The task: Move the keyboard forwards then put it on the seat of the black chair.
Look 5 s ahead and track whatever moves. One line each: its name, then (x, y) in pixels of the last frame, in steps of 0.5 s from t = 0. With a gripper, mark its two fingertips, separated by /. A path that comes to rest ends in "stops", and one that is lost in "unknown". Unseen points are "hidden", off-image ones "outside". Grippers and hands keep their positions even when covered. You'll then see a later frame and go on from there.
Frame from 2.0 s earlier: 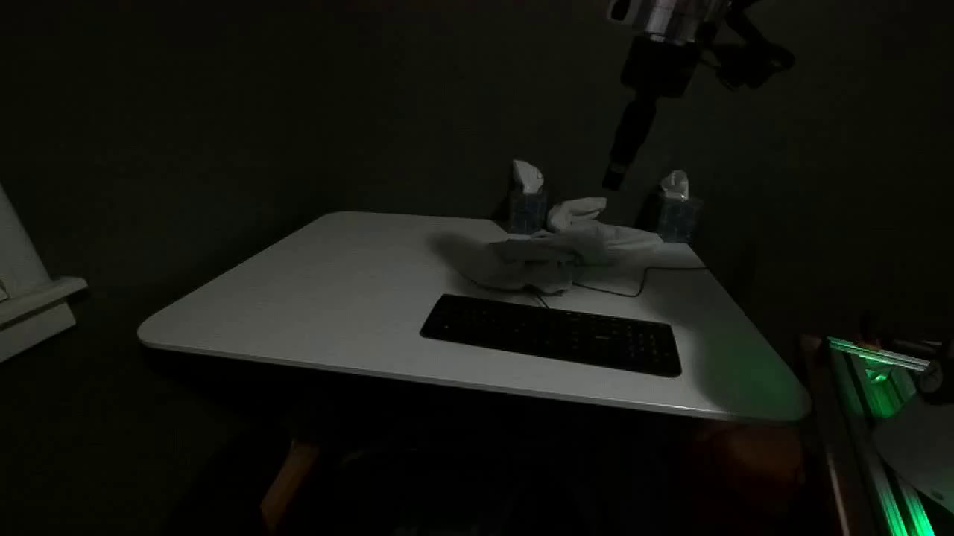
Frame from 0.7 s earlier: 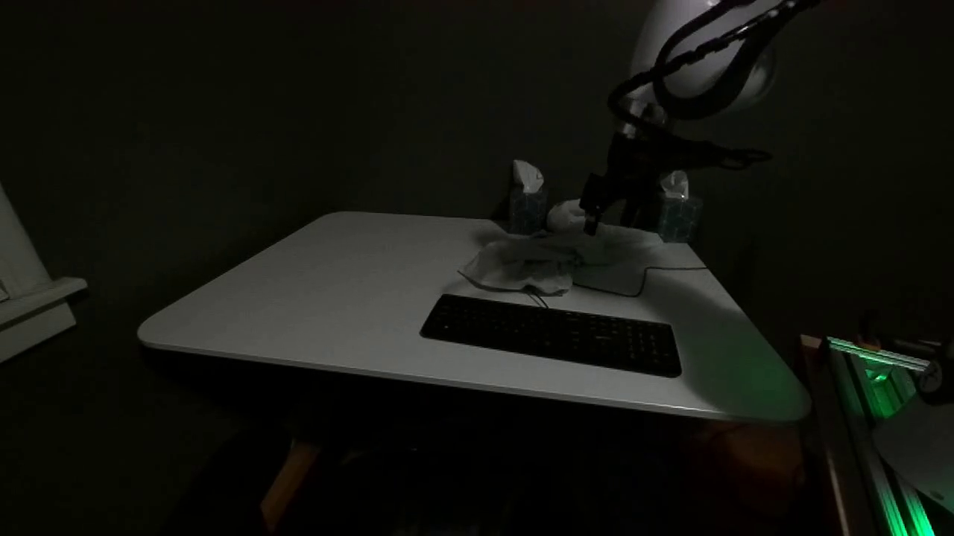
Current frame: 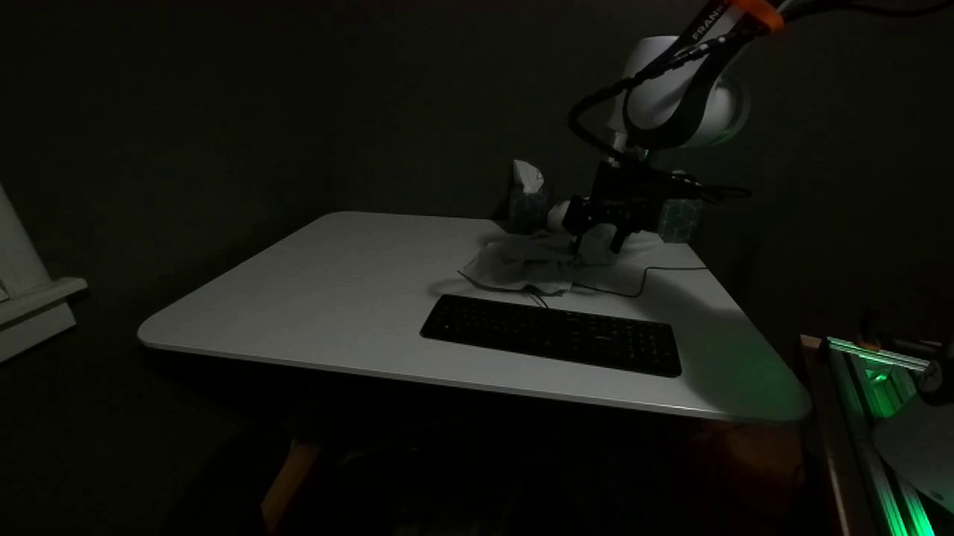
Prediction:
black keyboard: (550, 333) (550, 333) (550, 333) (550, 333) (550, 333) (550, 334) (550, 340) (548, 355) (543, 373) (528, 396) (517, 423)
gripper: (612, 251)/(574, 253) (613, 260)/(572, 259) (608, 281)/(566, 275) (597, 302)/(555, 294) (591, 316)/(549, 309) (585, 317)/(544, 309) (585, 321)/(542, 314) (584, 335)/(540, 329) (581, 358)/(534, 352) (562, 373)/(516, 360) (538, 354)/(496, 335)

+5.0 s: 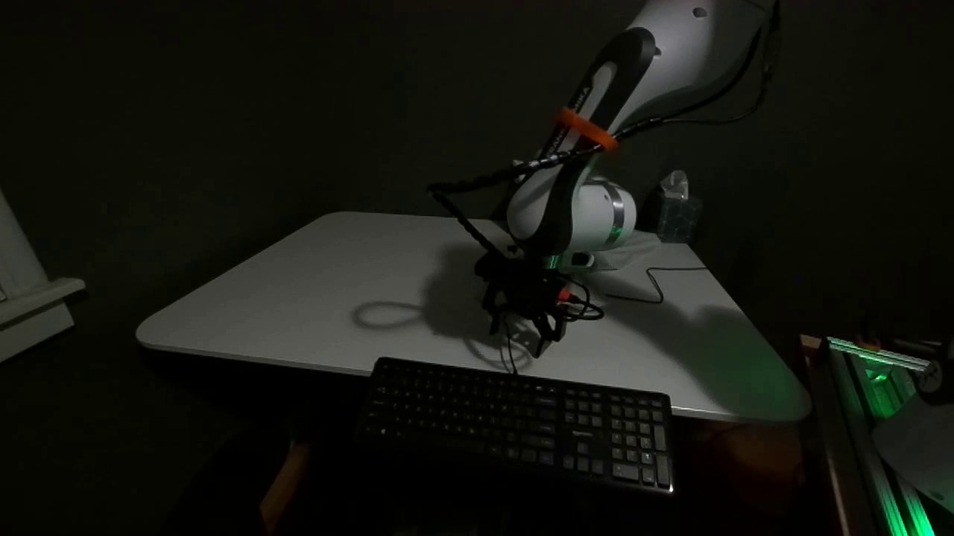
gripper: (538, 354)/(496, 335) (539, 344)/(497, 326) (532, 339)/(484, 325) (543, 356)/(488, 361) (539, 362)/(484, 372) (541, 375)/(486, 397) (531, 394)/(486, 442) (511, 404)/(480, 464) (500, 404)/(477, 463) (499, 419)/(476, 475) (492, 403)/(471, 454)

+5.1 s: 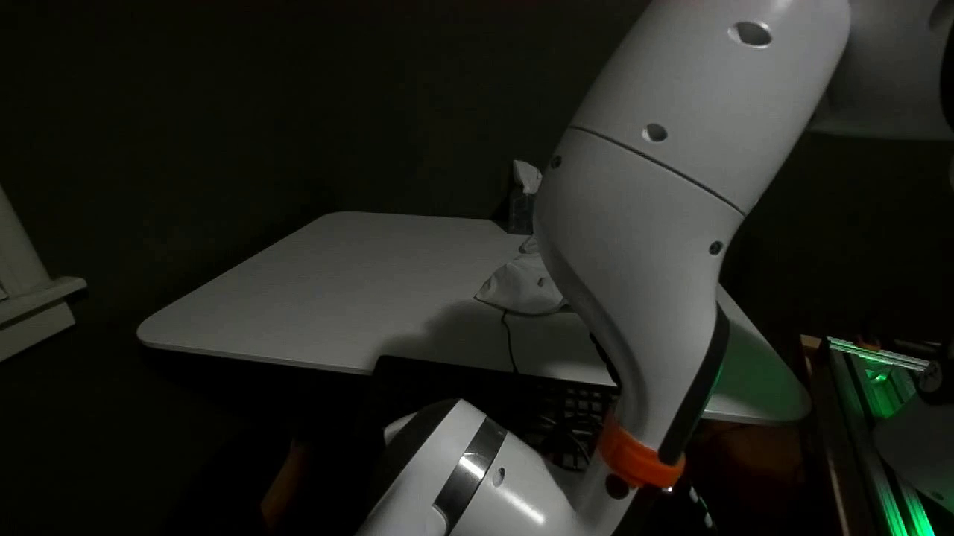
black keyboard: (517, 421) (520, 417) (520, 416) (521, 414) (522, 412) (497, 414) (441, 444) (387, 482) (348, 517) (335, 529) (326, 532)
gripper: (490, 399)/(469, 449) (480, 384)/(462, 432) (480, 368)/(462, 413) (477, 377)/(470, 396) (477, 380)/(473, 390) (467, 383)/(464, 394) (413, 423)/(408, 436) (363, 478)/(356, 494) (367, 532)/outside outside (392, 478)/outside

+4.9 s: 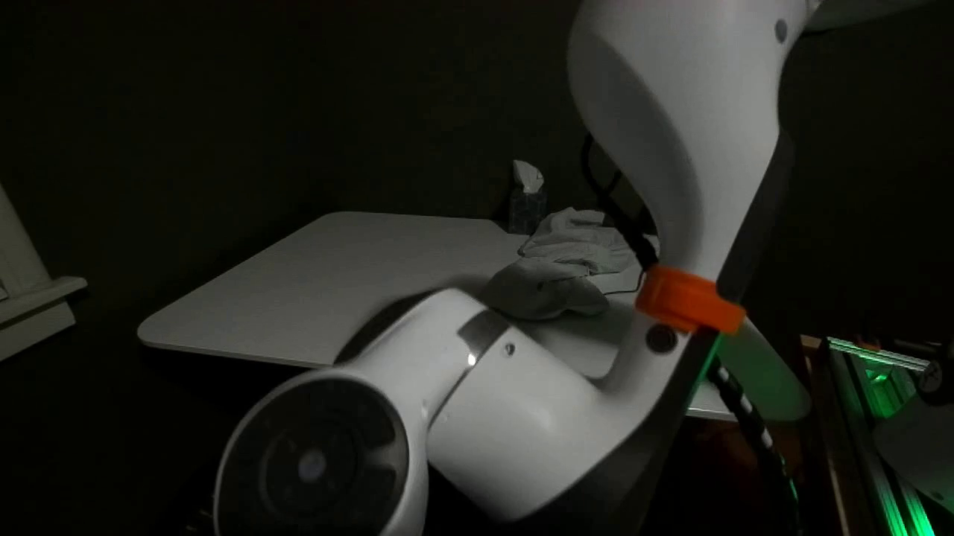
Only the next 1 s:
gripper: (390, 502)/outside (415, 370)/(368, 423) (437, 296)/(386, 324)

